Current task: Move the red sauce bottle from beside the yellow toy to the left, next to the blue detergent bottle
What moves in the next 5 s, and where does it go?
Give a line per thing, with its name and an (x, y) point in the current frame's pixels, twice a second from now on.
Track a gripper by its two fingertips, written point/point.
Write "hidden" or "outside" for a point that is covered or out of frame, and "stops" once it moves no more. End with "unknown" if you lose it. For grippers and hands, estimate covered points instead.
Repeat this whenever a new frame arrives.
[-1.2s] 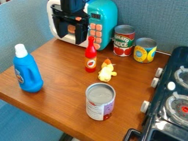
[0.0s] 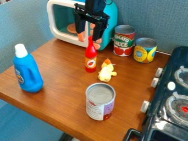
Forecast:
red sauce bottle: (91, 55) (91, 55) (91, 55) (88, 51) (70, 42) (53, 40) (47, 44) (47, 47) (47, 49) stops
black robot gripper: (80, 33)/(96, 40) (81, 37)/(97, 44) (84, 42)/(96, 47) (82, 39)/(90, 42) (63, 30)/(71, 32) (45, 28)/(52, 30) (40, 32)/(47, 33) (40, 35)/(47, 37) (39, 38)/(48, 39) (40, 34)/(55, 37) (60, 14)/(76, 23)

